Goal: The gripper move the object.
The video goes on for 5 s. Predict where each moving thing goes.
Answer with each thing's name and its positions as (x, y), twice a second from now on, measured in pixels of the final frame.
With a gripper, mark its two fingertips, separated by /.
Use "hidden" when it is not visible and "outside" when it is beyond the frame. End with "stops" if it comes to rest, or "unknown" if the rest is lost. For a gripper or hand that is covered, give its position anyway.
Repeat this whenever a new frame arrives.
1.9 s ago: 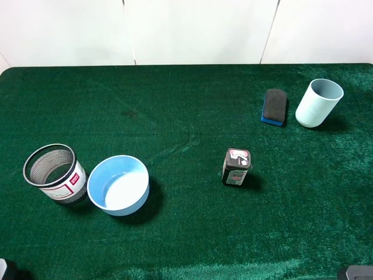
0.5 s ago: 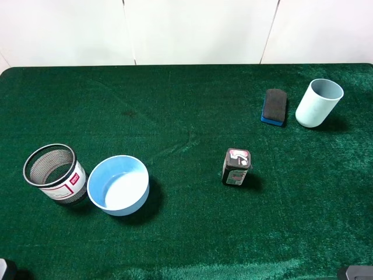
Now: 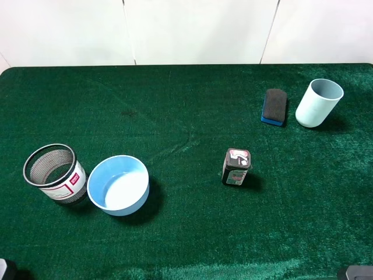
black robot gripper: outside outside outside outside (343, 74)/(372, 86) (336, 84)/(372, 96) (327, 93)/(369, 105) (319, 101)/(362, 111) (319, 106)/(351, 114) (329, 109)/(340, 112) (332, 109)/(338, 111)

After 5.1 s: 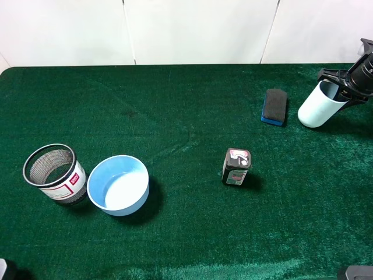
pale blue cup: (323, 103) (331, 93) (339, 83) (340, 75) (316, 76) (288, 78) (259, 84) (240, 100) (229, 119) (222, 132) (220, 134)
black robot gripper: (332, 108)/(338, 111) (340, 99)/(347, 101) (349, 90)/(356, 93) (350, 83)/(357, 86) (326, 83)/(332, 86) (297, 84)/(304, 86) (266, 89)/(273, 92) (247, 104)/(253, 107) (236, 123)/(242, 125) (228, 135)/(234, 137) (225, 137)/(234, 138)

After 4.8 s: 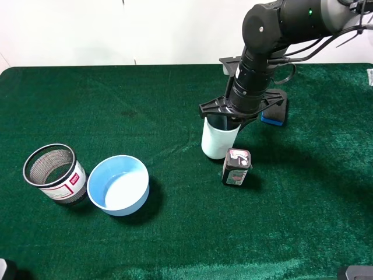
black robot gripper: (226, 138)/(232, 140) (224, 135)/(236, 136) (213, 134)/(251, 130) (219, 124)/(259, 118) (224, 113)/(266, 106) (243, 96)/(292, 89) (274, 93)/(330, 86) (324, 106)/(364, 99) outside outside outside

